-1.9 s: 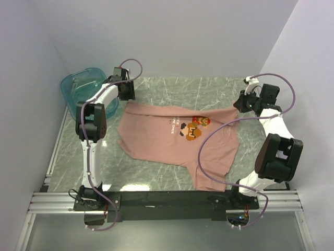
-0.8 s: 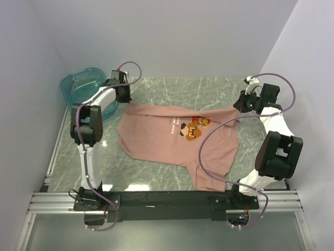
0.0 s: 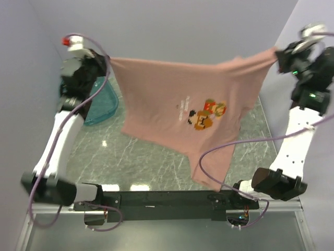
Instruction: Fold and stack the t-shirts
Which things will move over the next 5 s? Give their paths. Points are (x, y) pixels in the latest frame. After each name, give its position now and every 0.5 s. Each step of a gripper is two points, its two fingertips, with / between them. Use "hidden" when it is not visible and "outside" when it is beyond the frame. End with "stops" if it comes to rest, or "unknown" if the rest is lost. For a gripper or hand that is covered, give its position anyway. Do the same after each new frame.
pink printed t-shirt: (187, 109) (186, 84) (187, 99) (177, 133) (174, 135) (184, 97) (192, 106) (174, 134) (177, 155) (180, 137) (179, 133)
robot's left gripper: (107, 56)/(107, 56) (48, 22)/(48, 22) (73, 31)/(73, 31) (123, 94)/(123, 94) (127, 84)/(127, 84) (117, 56)/(117, 56) (31, 16)/(31, 16) (91, 25)/(91, 25) (144, 90)/(144, 90) (136, 77)/(136, 77) (131, 81)/(131, 81)
robot's right gripper: (275, 51)/(275, 51) outside (320, 2)/(320, 2) (239, 90)/(239, 90) (235, 84)/(235, 84) (243, 47)/(243, 47) outside (272, 39)/(272, 39) (238, 103)/(238, 103) (241, 86)/(241, 86) (233, 78)/(233, 78)

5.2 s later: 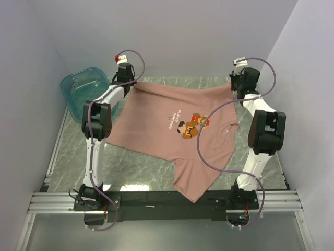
pink printed t-shirt: (179, 132) (179, 132) (179, 135) (179, 137) (178, 138) stops
robot's left gripper: (130, 80)/(130, 80) (131, 78)/(131, 78) (132, 83)/(132, 83) (131, 83)/(131, 83) (131, 86)/(131, 86) (129, 87)/(131, 87) (125, 88)/(131, 87) (126, 81)/(134, 79) (124, 80)/(132, 79) (119, 82)/(128, 81) (114, 88)/(124, 87)
robot's right gripper: (232, 81)/(232, 81) (231, 82)/(231, 82) (230, 91)/(230, 91) (229, 96)/(229, 96) (229, 100)/(229, 100) (228, 105)/(228, 105) (228, 106)/(228, 106) (227, 110)/(227, 110) (225, 112)/(225, 112) (224, 117)/(224, 117) (224, 120)/(224, 120)

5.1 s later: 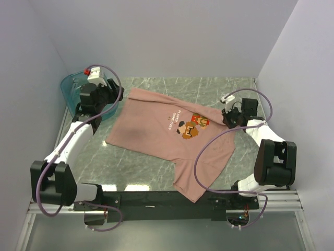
robot's left gripper: (113, 90)/(123, 88) (103, 97)/(117, 95) (106, 116)/(118, 112) (107, 121)/(119, 116) (107, 121)/(118, 116) (107, 121)/(119, 116) (108, 122)/(119, 116) (107, 122)/(119, 117) (108, 124)/(119, 119) stops
robot's right gripper: (223, 122)/(223, 121) (219, 121)/(226, 117) (212, 111)/(218, 110) (211, 112)/(216, 111) (212, 114)/(212, 114) (211, 118)/(211, 118) (202, 130)/(202, 130) (202, 131)/(205, 130) (217, 120)/(220, 119) (203, 130)/(206, 127) (201, 131)/(205, 128)

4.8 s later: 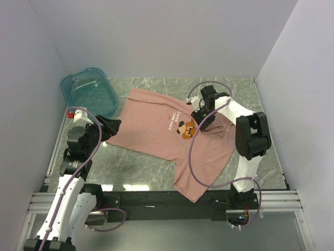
robot's left gripper: (109, 125)/(120, 120) (109, 126)/(120, 121) (109, 126)/(120, 121) (109, 126)/(120, 121) (110, 128)/(121, 123) (110, 128)/(121, 122) (111, 127)/(121, 122) (111, 127)/(121, 122) (112, 129)/(122, 123) (110, 149)/(118, 141) (106, 148)/(111, 142)
robot's right gripper: (201, 130)/(204, 127) (202, 129)/(202, 129) (190, 125)/(190, 125) (191, 127)/(193, 125) (232, 111)/(234, 111) (230, 112)/(233, 113) (231, 114)/(234, 115) (235, 115)/(235, 115) (237, 116)/(239, 117) (210, 135)/(213, 130) (194, 181)/(191, 174)

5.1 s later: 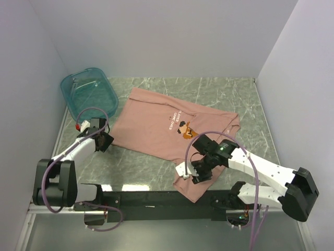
pink printed t-shirt: (179, 140) (179, 140) (179, 140) (179, 140) (179, 139) (178, 135) (178, 135) (177, 133) (177, 129) (176, 127) (176, 126)
robot's left gripper: (107, 146)/(111, 142) (109, 140)/(109, 140) (109, 138)/(109, 138) (110, 138)/(110, 138) (111, 138)/(111, 138) (108, 143)/(112, 139) (109, 139)/(109, 139) (109, 135)/(109, 135) (110, 127)/(110, 127) (112, 120)/(112, 120) (116, 113)/(116, 113)
robot's right gripper: (196, 183)/(192, 176) (202, 194)/(197, 188) (197, 198)/(192, 193) (197, 202)/(193, 198) (195, 201)/(195, 201) (196, 177)/(196, 177) (198, 175)/(198, 175) (207, 160)/(207, 160) (218, 140)/(218, 140) (222, 133)/(222, 133) (223, 128)/(223, 128)

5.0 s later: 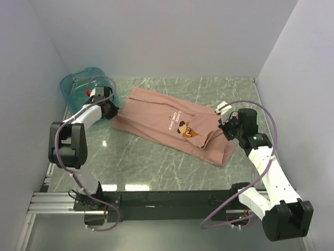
robot's left gripper: (116, 114)/(116, 114) (119, 112)/(119, 112) (122, 109)/(122, 109) (124, 107)/(124, 107) (124, 106)/(124, 106) (124, 105)/(126, 104) (120, 91)/(126, 87) (105, 93)/(117, 83) (96, 112)/(108, 102) (95, 124)/(108, 114) (100, 132)/(111, 122)
robot's right gripper: (223, 128)/(223, 128) (224, 123)/(224, 123) (226, 120)/(226, 120) (226, 116)/(226, 116) (228, 114)/(228, 114) (227, 114)/(227, 114) (226, 113)/(226, 113) (225, 111)/(225, 111) (225, 110)/(225, 110) (220, 106)/(224, 105) (211, 121)/(212, 117)

